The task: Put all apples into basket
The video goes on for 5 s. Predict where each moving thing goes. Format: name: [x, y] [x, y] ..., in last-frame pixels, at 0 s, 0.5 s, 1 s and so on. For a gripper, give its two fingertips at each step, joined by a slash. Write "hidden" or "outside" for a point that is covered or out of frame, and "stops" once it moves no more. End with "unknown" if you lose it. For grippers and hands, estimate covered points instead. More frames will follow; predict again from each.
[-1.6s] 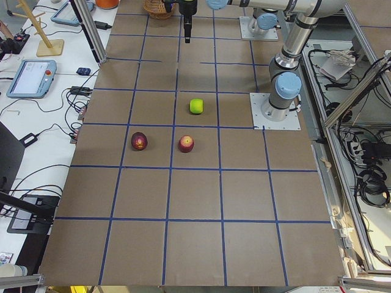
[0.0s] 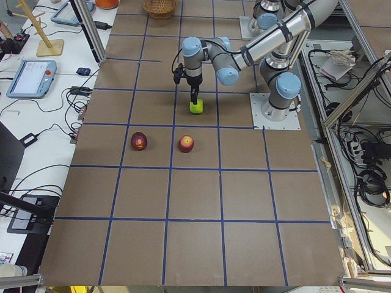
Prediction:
green apple: [196, 106] [193, 102] [190, 99] [186, 88] [180, 70] [176, 59] [173, 57] [171, 54] hidden hidden hidden
robot's left gripper: [196, 104]/[197, 92] [198, 113]/[199, 101] [195, 112]/[195, 102] [184, 85]/[183, 75] [180, 68]/[177, 58] [178, 65]/[174, 55] [175, 59]/[169, 48] [166, 59]/[161, 47] [162, 82]/[161, 70] [163, 112]/[167, 98] [171, 139]/[175, 124]
robot's right gripper: outside outside outside outside outside outside [180, 0]/outside [179, 12]/[179, 5] [174, 34]/[172, 27] [170, 45]/[168, 38] [172, 53]/[169, 46]

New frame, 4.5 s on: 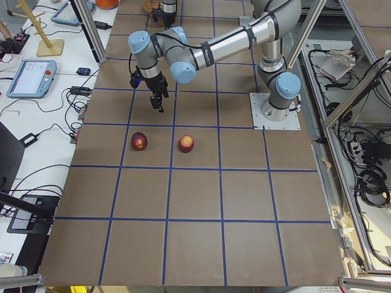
green apple: hidden [170, 54] [168, 48] [165, 39] [162, 32] hidden hidden hidden hidden hidden hidden
red-yellow apple: [186, 144] [186, 144] [186, 144] [186, 144] [184, 137] [178, 115] [172, 93] [172, 81] [174, 72] [175, 63] [176, 60]
robot's left gripper: [163, 115]/[168, 101] [172, 141]/[176, 125] [182, 149]/[185, 133] [185, 152]/[188, 136] [185, 151]/[188, 138] [174, 134]/[177, 122] [171, 106]/[170, 94] [171, 82]/[167, 72] [173, 65]/[168, 56] [178, 65]/[173, 56] [172, 65]/[166, 55]
robot's right gripper: [170, 46]/[168, 39] [172, 53]/[169, 46] [171, 56]/[169, 50] [169, 55]/[167, 49] [159, 21]/[159, 15] outside outside outside outside outside [163, 9]/[164, 2]

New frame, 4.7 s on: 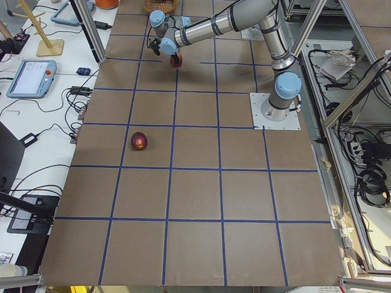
red-yellow apple: [176, 60] [176, 60] [175, 60] [175, 60] [175, 60] [173, 55] [167, 29] [161, 3] hidden hidden hidden
dark red apple: [139, 141] [139, 141] [139, 141] [139, 141] [139, 141] [139, 141] [139, 139] [139, 137] [149, 112] [160, 85] [171, 59]
robot's left gripper: [178, 64]/[172, 55] [167, 68]/[163, 58] [155, 86]/[157, 74] [141, 121]/[148, 108] [137, 144]/[145, 131] [135, 146]/[143, 133] [134, 146]/[143, 134] [135, 143]/[143, 130] [144, 125]/[150, 112] [160, 78]/[162, 66] [179, 62]/[179, 52]
robot's right gripper: outside [163, 15]/[165, 8] [168, 34]/[172, 27] [174, 57]/[178, 49] [177, 65]/[181, 56] [174, 63]/[177, 57] [163, 36]/[167, 30] [161, 5]/outside outside [163, 1]/outside outside

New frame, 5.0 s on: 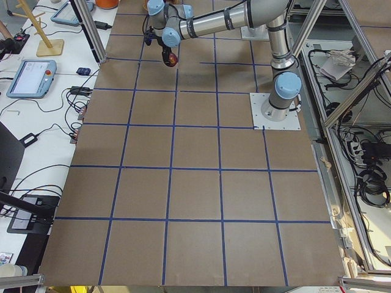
dark red apple: [170, 59] [173, 61] [175, 62] [175, 62] [175, 62] [175, 62] [176, 62] [176, 61] [173, 55] [165, 35] hidden
robot's left gripper: [178, 62]/[178, 52] [179, 65]/[177, 55] [179, 62]/[176, 51] [183, 54]/[181, 42] [190, 46]/[188, 34] stops
robot's right gripper: outside outside [164, 2]/outside [163, 13]/[168, 7] [167, 31]/[174, 24] [168, 53]/[177, 46] [169, 63]/[178, 56] [173, 66]/[181, 58] [172, 62]/[178, 56] [160, 28]/[166, 24] [161, 3]/outside

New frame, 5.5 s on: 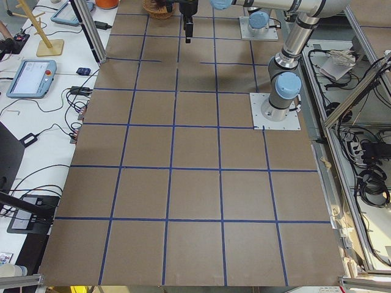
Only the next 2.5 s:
robot's right gripper: [160, 3]/outside [160, 2]/outside outside outside outside outside

